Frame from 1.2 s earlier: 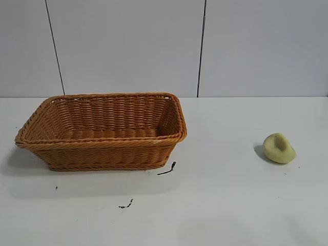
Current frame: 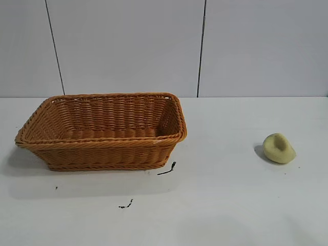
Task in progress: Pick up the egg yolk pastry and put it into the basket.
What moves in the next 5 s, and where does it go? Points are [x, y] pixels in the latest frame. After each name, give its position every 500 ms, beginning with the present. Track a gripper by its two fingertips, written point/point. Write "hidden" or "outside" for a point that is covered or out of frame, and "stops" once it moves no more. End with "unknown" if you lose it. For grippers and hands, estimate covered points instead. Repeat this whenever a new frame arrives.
pale yellow egg yolk pastry: [279, 149] [279, 149] [279, 149] [279, 149] [279, 149] [279, 149] [279, 149] [279, 149] [280, 137] [282, 113] [276, 76]
robot's right gripper: outside outside outside outside outside [295, 119]/outside [274, 136]/[306, 135] [268, 157]/[297, 156] [271, 156]/[289, 156] [278, 148]/[282, 148] [274, 80]/[278, 79]

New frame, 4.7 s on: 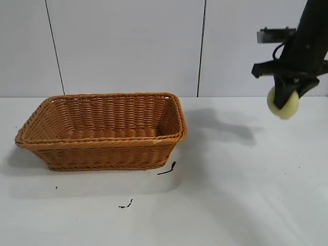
pale yellow egg yolk pastry: [283, 102] [242, 75] [165, 72] [125, 107] [116, 131] [115, 135] stops
robot's right gripper: [279, 109]/[283, 109] [247, 66]/[252, 66] [163, 69]/[167, 68] [118, 114]/[122, 113] [106, 131]/[130, 124] [123, 88]/[150, 83] [226, 73]/[250, 73] [272, 58]/[299, 60] [323, 77]/outside outside outside

